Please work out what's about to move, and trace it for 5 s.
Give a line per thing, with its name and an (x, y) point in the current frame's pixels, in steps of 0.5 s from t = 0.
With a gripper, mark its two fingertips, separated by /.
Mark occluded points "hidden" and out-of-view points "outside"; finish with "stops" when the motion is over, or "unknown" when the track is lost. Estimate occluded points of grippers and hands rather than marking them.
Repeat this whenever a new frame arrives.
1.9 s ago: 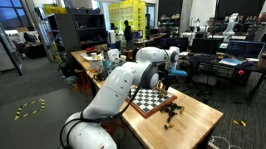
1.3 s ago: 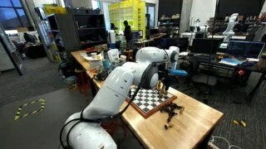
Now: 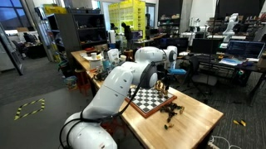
gripper: (167, 90)/(166, 90) (167, 90)/(166, 90) (167, 90)/(166, 90) (169, 90)/(164, 90) (171, 88)/(163, 88) (175, 82)/(165, 83) (177, 81)/(166, 82) (174, 88)/(163, 87) (174, 88)/(163, 87) (173, 88)/(162, 88) (166, 89)/(155, 88)

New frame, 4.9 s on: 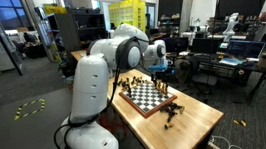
gripper: (167, 88)/(156, 87) (163, 95)/(152, 94) (161, 97)/(151, 96) (163, 99)/(153, 98) (162, 101)/(152, 100) (160, 110)/(150, 105) (159, 112)/(149, 107) (161, 114)/(150, 108) (160, 114)/(150, 109) (163, 115)/(152, 109) (169, 119)/(158, 112)

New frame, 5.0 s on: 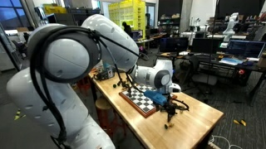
black chess piece: (170, 118) (170, 118) (170, 118) (170, 119) (171, 119) (172, 119) (173, 120) (173, 120) (173, 120) (178, 119) (184, 122)
gripper: (169, 119)/(158, 112) (177, 121)/(166, 114) (177, 125)/(168, 115) (177, 127)/(169, 118) (178, 126)/(171, 119) (177, 129)/(169, 118) (179, 128)/(171, 118) (176, 129)/(169, 118) (175, 130)/(169, 121) (175, 126)/(174, 124) (175, 121)/(174, 120)

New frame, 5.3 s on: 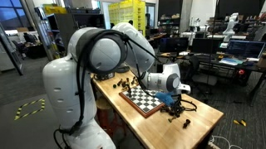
gold chess pawn: (172, 119) (171, 122) (174, 122) (178, 119) (176, 120) (174, 119) (171, 115) (177, 121) (180, 125) (182, 125) (183, 124)
black chess piece: (187, 123) (192, 128) (196, 131) hidden hidden hidden hidden hidden hidden hidden hidden
gripper: (178, 117)/(177, 117) (178, 121)/(177, 120) (180, 121)/(179, 120) (184, 116)/(183, 115) (183, 117)/(182, 116) (179, 117)/(179, 116) (177, 114)/(177, 113) (183, 118)/(183, 117) (186, 120)/(185, 119) (187, 120)/(186, 119) (188, 119)/(188, 118)

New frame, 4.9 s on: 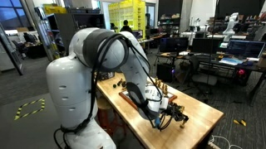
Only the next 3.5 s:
gripper: (188, 119)/(187, 118) (188, 119)/(188, 118) (183, 118)/(181, 116) (180, 123)/(176, 116) (173, 119)/(167, 110) (176, 121)/(169, 110) (169, 129)/(164, 116) (157, 128)/(152, 115)

